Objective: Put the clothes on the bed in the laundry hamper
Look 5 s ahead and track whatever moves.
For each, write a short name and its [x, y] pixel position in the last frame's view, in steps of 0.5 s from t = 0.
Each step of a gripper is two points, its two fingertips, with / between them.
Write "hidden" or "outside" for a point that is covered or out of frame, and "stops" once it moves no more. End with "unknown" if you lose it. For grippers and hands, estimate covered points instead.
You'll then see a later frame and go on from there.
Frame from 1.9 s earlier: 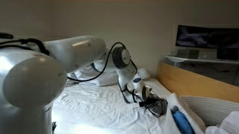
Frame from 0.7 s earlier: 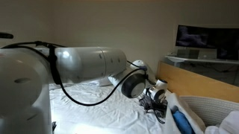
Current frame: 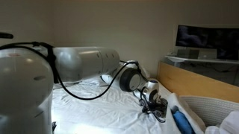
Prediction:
grey garment: [155, 106] [155, 106] [155, 106] [155, 106] [155, 106] [155, 106] [155, 104] [154, 98] [152, 92] [154, 88] [152, 84]
gripper: [157, 116]/[148, 116] [157, 109]/[148, 108] [154, 106]/[146, 103] [152, 104]/[146, 102] [148, 104]/[147, 103] [148, 104]/[147, 104] [150, 97]/[149, 97] [151, 85]/[150, 86] [154, 71]/[153, 71] [158, 56]/[157, 56] [157, 58]/[156, 58]

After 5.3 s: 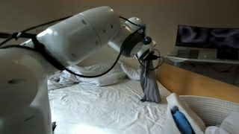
grey garment: [150, 82] [130, 70] [142, 60] [132, 57] [122, 55] [116, 52] [122, 44] [119, 39] [118, 34] [125, 31] [126, 30]
gripper: [148, 56]/[148, 56] [137, 47]/[136, 47] [140, 33]/[140, 34] [142, 28]/[141, 28] [130, 30]/[130, 30] [120, 25]/[120, 25] [124, 12]/[123, 12] [124, 1]/[124, 1] [124, 1]/[124, 2] outside outside

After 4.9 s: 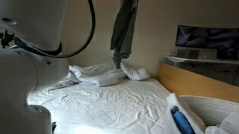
grey garment: [124, 30] [142, 30] [156, 31] [155, 30] [196, 34] [230, 37] hidden [238, 52] [237, 77] [234, 107] [234, 121]

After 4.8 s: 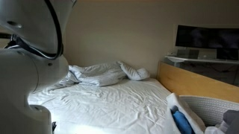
grey garment: [233, 121] [234, 120] [236, 118] [237, 117] [234, 117] [232, 117] stops

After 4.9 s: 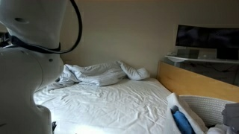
gripper: outside outside outside outside outside [118, 10]/outside [125, 26]/[125, 16] [127, 28]/[127, 16] [127, 34]/[128, 26] [119, 47]/[123, 42] [119, 47]/[123, 43]

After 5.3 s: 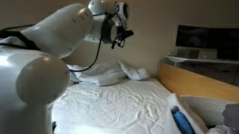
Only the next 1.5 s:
gripper: [113, 49]/[119, 46] [106, 48]/[113, 47] [96, 47]/[103, 47] [92, 46]/[100, 46]

